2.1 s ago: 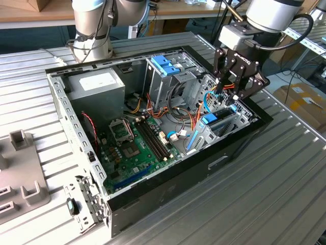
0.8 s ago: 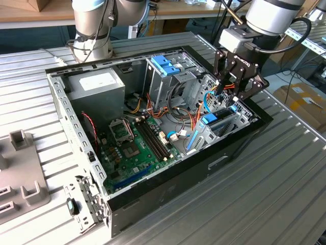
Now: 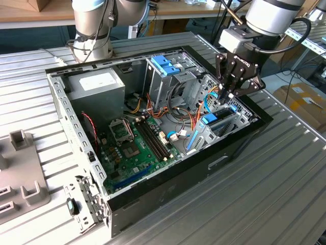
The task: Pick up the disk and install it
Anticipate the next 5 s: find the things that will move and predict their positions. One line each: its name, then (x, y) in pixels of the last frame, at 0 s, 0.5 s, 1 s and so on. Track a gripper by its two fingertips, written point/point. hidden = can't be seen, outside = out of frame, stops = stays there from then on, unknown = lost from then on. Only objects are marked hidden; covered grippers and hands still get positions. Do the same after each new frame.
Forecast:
gripper: (222, 97)/(227, 101) (224, 98)/(226, 100) (224, 99)/(226, 100) (225, 100)/(226, 101) (224, 101)/(226, 103) (224, 104)/(226, 105) (223, 105)/(225, 106) stops

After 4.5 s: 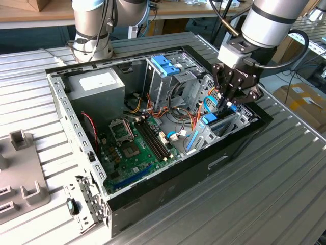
gripper: (222, 106)/(224, 107) (222, 106)/(224, 108) (222, 107)/(224, 108) (222, 107)/(223, 109) (222, 108)/(223, 109) (221, 108)/(223, 109) (219, 105)/(226, 112) (220, 104)/(227, 110) (222, 99)/(230, 106) (224, 96)/(232, 102) (225, 95)/(233, 101)

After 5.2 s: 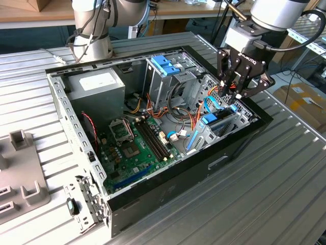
gripper: (225, 95)/(233, 101) (225, 95)/(233, 101) (225, 94)/(233, 101) (226, 94)/(234, 101) (226, 95)/(235, 101) (226, 95)/(235, 101) (226, 94)/(235, 101) (227, 94)/(235, 100) (231, 92)/(239, 98) (233, 90)/(241, 96) (234, 88)/(242, 94)

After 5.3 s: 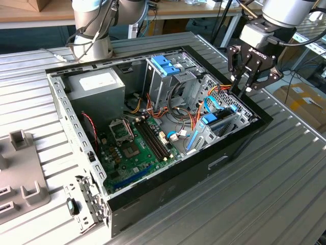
gripper: (234, 88)/(242, 94) (234, 88)/(242, 94) (234, 88)/(243, 94) (234, 88)/(243, 93) (234, 88)/(243, 93) (233, 88)/(243, 92) (233, 89)/(243, 92) (233, 89)/(243, 91) (234, 88)/(244, 91) (237, 87)/(247, 89) (237, 87)/(246, 88)

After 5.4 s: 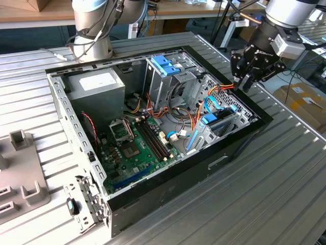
gripper: (236, 86)/(245, 88) (235, 86)/(244, 87) (234, 84)/(243, 85) (234, 84)/(243, 85) (234, 84)/(243, 85) (234, 84)/(243, 85) (235, 84)/(241, 85) stops

